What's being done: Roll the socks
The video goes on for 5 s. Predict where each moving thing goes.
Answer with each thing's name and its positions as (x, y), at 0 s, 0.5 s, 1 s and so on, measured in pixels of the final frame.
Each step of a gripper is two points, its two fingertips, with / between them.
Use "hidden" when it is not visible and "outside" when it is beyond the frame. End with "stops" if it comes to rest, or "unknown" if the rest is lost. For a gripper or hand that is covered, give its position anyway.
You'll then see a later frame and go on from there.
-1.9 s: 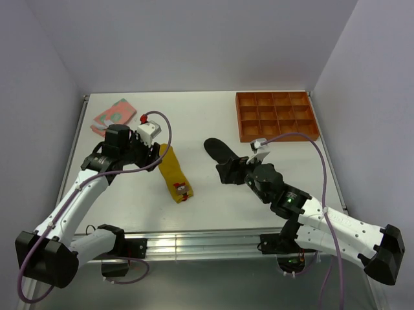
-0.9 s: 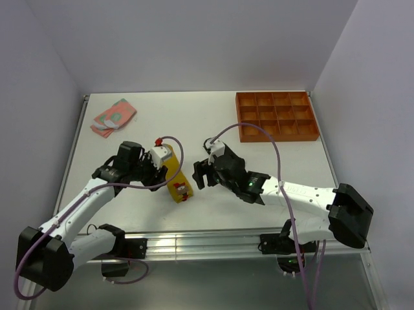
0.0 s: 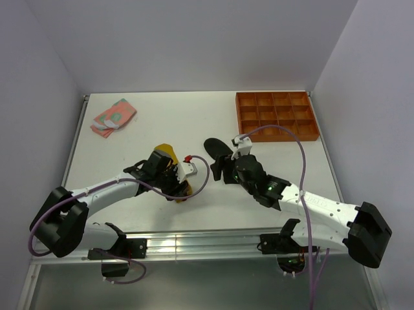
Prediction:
yellow sock with bear motif: (175, 173) (175, 172) (178, 167) (179, 164) (179, 164) (179, 164) (180, 164) (179, 166) (177, 168) (175, 171) (173, 173)
robot's left gripper: (179, 186)/(182, 195) (182, 189)/(186, 197) (190, 180)/(193, 187) (192, 174)/(196, 181) (193, 174)/(198, 181) (194, 177)/(198, 184) (195, 178)/(200, 185) (198, 186)/(198, 186) (181, 178)/(181, 178) (179, 191)/(179, 191) (178, 195)/(178, 195)
robot's right gripper: (212, 165)/(228, 161) (214, 166)/(231, 162) (218, 163)/(235, 160) (223, 163)/(240, 160) (224, 165)/(240, 162) (225, 166)/(241, 164) (226, 167)/(242, 164) (225, 168)/(242, 166) (208, 178)/(222, 171) (184, 182)/(194, 172) (176, 193)/(183, 184)

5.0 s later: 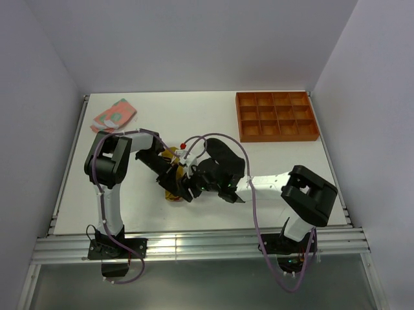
robot's left gripper: (178, 195)/(178, 195) (178, 195)/(178, 195) (179, 195)/(179, 195) (179, 195)/(179, 195) (179, 185)/(181, 187) (169, 172)/(172, 176) (165, 172)/(169, 176) (170, 177)/(174, 186) (172, 179)/(176, 188) (175, 181)/(178, 187) (175, 185)/(175, 185)
robot's right gripper: (176, 193)/(183, 184) (176, 195)/(181, 187) (178, 196)/(181, 190) (181, 193)/(181, 193) (181, 192)/(181, 192) (181, 186)/(181, 186) (186, 187)/(186, 187) (184, 185)/(184, 185) stops

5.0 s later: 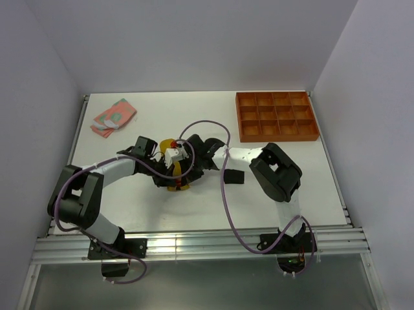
robot's left gripper: (175, 185)/(175, 185) (169, 184)/(169, 184) (169, 184)/(169, 184) (179, 186)/(179, 186) (179, 187)/(179, 187) (177, 189)/(177, 189) (175, 190)/(175, 190) (173, 181)/(174, 181) (161, 158)/(163, 159) (152, 162)/(155, 166) (161, 174)/(165, 183)
robot's right gripper: (183, 184)/(183, 184) (185, 179)/(189, 177) (174, 188)/(178, 183) (176, 194)/(180, 187) (176, 196)/(181, 187) (178, 197)/(182, 188) (179, 193)/(180, 191) (178, 193)/(178, 192) (175, 193)/(176, 192) (175, 188)/(175, 188) (176, 189)/(176, 189)

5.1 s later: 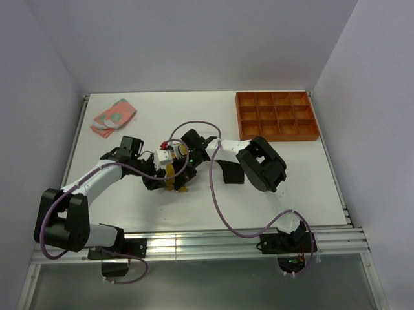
yellow sock with bear motif: (176, 168) (176, 168) (176, 168) (176, 168) (174, 167) (172, 168) (171, 171) (171, 173) (171, 173) (171, 174) (171, 177)
robot's left gripper: (164, 175)/(167, 185) (170, 180)/(172, 191) (171, 184)/(173, 192) (173, 188)/(173, 189) (169, 184)/(169, 185) (168, 186)/(169, 186) (168, 191)/(168, 191) (168, 192)/(168, 192) (167, 193)/(167, 193) (169, 177)/(170, 178) (156, 162)/(159, 163)
robot's right gripper: (176, 189)/(176, 189) (176, 189)/(176, 189) (176, 190)/(176, 190) (177, 189)/(177, 189) (190, 190)/(195, 187) (176, 191)/(181, 185) (169, 197)/(173, 189) (168, 198)/(172, 190) (169, 194)/(170, 192) (169, 194)/(170, 192) (171, 197)/(172, 195)

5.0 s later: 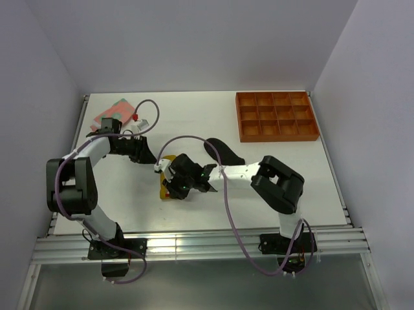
robot's left gripper: (155, 161)/(158, 162) (148, 160)/(152, 163) (158, 171)/(162, 180) (164, 179)/(167, 188) (166, 185)/(168, 193) (168, 189)/(169, 191) (165, 184)/(165, 185) (163, 183)/(163, 184) (163, 187)/(163, 187) stops
robot's right gripper: (171, 196)/(172, 195) (171, 192)/(172, 191) (172, 191)/(172, 191) (171, 191)/(172, 191) (171, 191)/(172, 191) (172, 191)/(173, 191) (187, 188)/(193, 184) (182, 185)/(189, 179) (162, 194)/(168, 184) (163, 198)/(169, 186) (168, 195)/(173, 183)

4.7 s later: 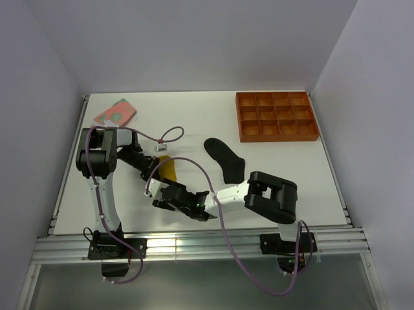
yellow sock with bear motif: (166, 174) (167, 174) (169, 175) (172, 180) (172, 183) (172, 185) (173, 183) stops
robot's left gripper: (163, 188)/(163, 188) (163, 190)/(163, 190) (164, 188)/(164, 188) (166, 168)/(167, 169) (152, 157)/(154, 158) (151, 163)/(153, 164) (156, 167)/(159, 173) (167, 185)/(168, 195) (171, 186)/(172, 198) (174, 187)/(175, 200) (176, 189)/(177, 197)
robot's right gripper: (165, 197)/(170, 185) (169, 195)/(173, 184) (171, 194)/(171, 192) (175, 200)/(176, 198) (178, 196)/(179, 195) stops

